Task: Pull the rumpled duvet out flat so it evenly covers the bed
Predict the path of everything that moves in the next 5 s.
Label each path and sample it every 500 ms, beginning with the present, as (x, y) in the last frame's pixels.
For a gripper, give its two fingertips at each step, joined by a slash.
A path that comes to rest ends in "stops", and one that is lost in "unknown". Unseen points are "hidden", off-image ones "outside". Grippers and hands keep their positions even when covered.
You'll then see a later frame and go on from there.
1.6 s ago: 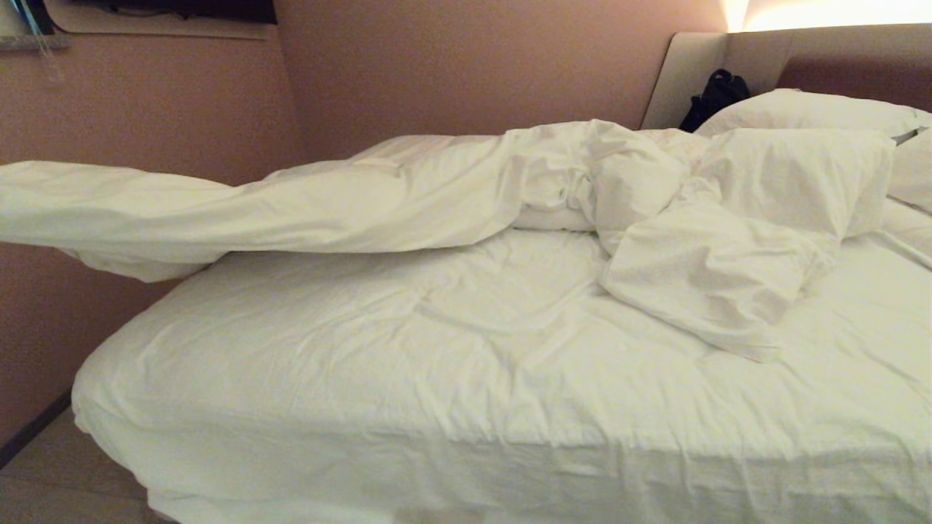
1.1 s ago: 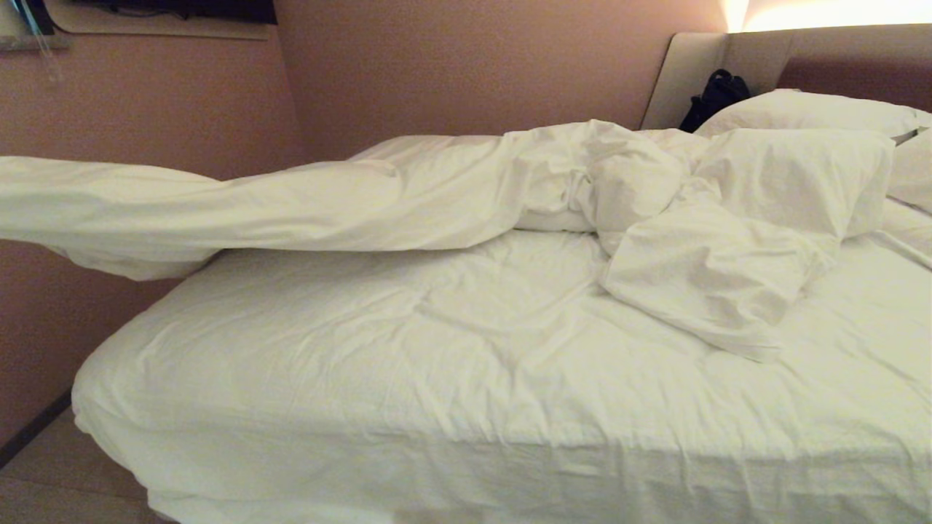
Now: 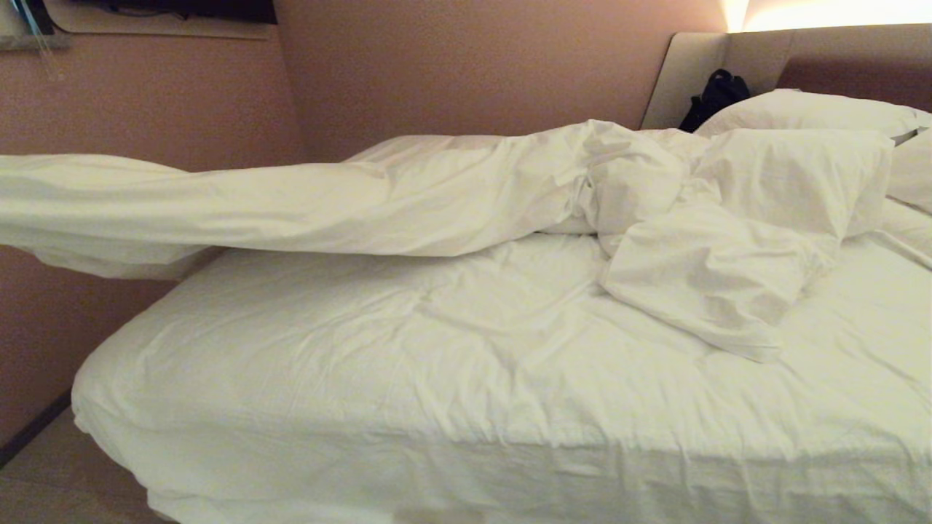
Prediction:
white duvet: (513, 210) (507, 210) (502, 210) (497, 210) (492, 210) (487, 210) (471, 229) (454, 250) (441, 265) stops
robot's left gripper: outside outside outside outside outside outside outside outside outside outside/(19, 198) (61, 262)/(105, 218)

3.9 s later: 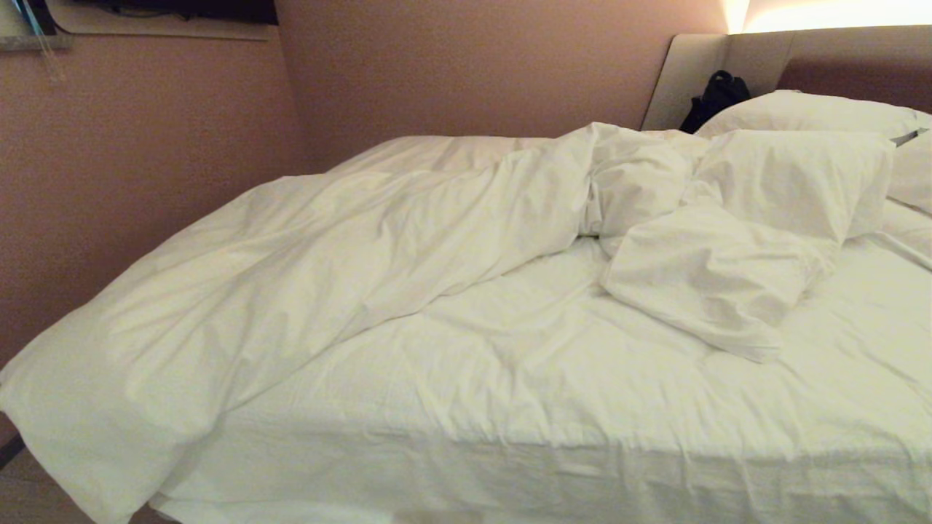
robot's left gripper: outside outside (43, 257)/(86, 212) (103, 275)/(156, 235) (145, 293)/(198, 267) (198, 298)/(201, 297) (244, 319)/(246, 319) (314, 297)/(316, 298) (363, 292)/(365, 293) (392, 303)/(394, 303) (410, 321)/(411, 322)

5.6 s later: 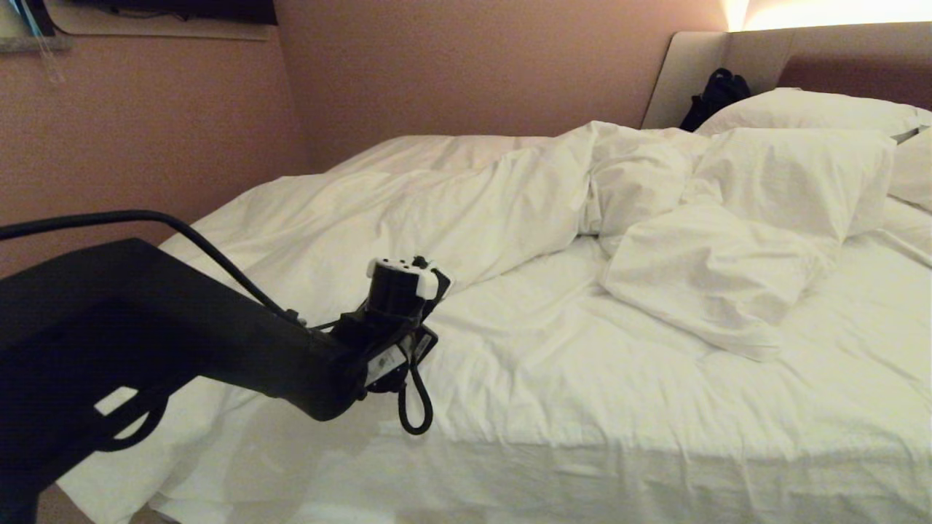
white duvet: (441, 265) (441, 265) (441, 265) (441, 265) (441, 264) (441, 263) (441, 261) (441, 258) (443, 255) (449, 251) (455, 252)
robot's left gripper: (391, 301)/(414, 317) (377, 295)/(416, 324) (362, 290)/(406, 320) (350, 288)/(395, 316) (332, 277)/(379, 302) (327, 270)/(377, 293) (337, 272)/(367, 285) (350, 279)/(352, 280) (334, 270)/(336, 271) (309, 246)/(311, 247) (266, 222)/(268, 223)

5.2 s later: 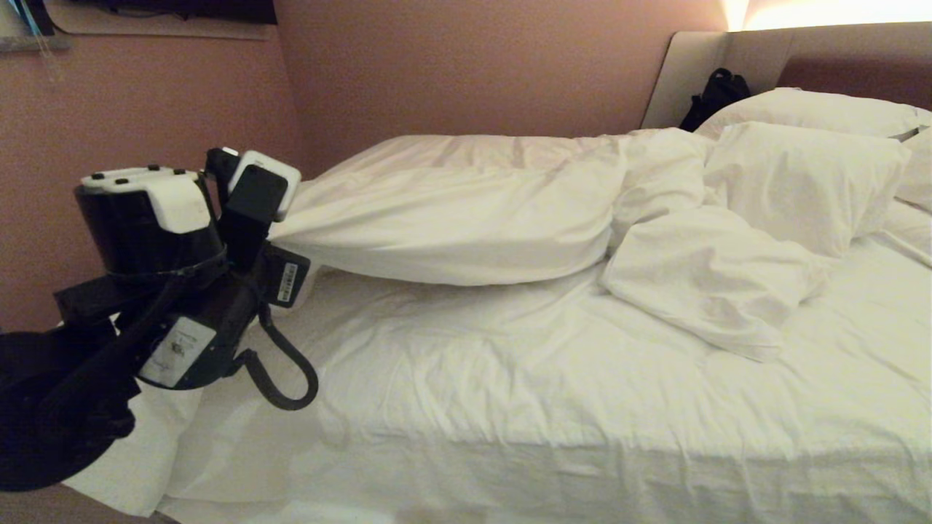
white duvet: (457, 253) (456, 261) (454, 268) (450, 272) (448, 276) (446, 280) (445, 284) (443, 288) stops
robot's left gripper: (256, 229)/(259, 230) (219, 293)/(222, 295) (196, 360)/(199, 361) (194, 417)/(197, 418) (177, 450)/(180, 451) (175, 460)/(178, 461) (157, 460)/(193, 475) (120, 433)/(204, 457) outside/(16, 309) outside outside

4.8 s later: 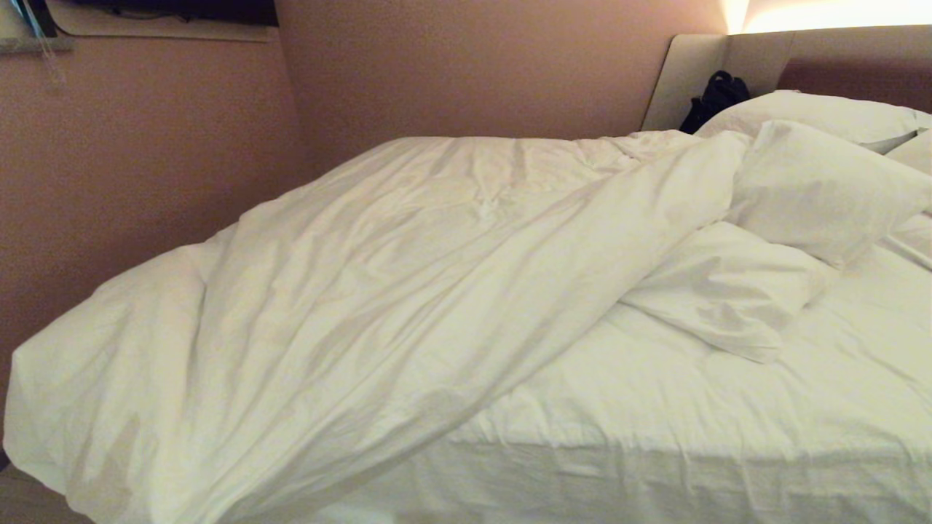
robot's left gripper: outside outside (42, 225)/(44, 223) outside outside outside (16, 337)/(17, 336) (41, 341)/(40, 340) (41, 337)/(41, 337) (28, 321)/(28, 321) (16, 301)/(16, 300)

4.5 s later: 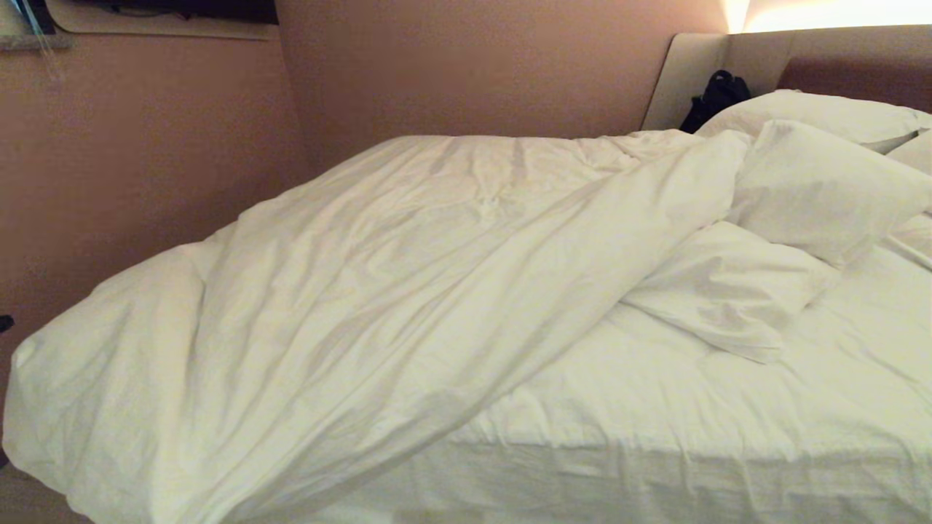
robot's left gripper: (26, 322)/(26, 322) (17, 302)/(17, 301) (11, 283)/(12, 282) (0, 261)/(1, 259) (14, 326)/(16, 325) (11, 353)/(13, 353) (20, 379)/(21, 378) (22, 391)/(39, 385) (38, 392)/(63, 380) (77, 396)/(102, 383) (108, 402)/(132, 389)

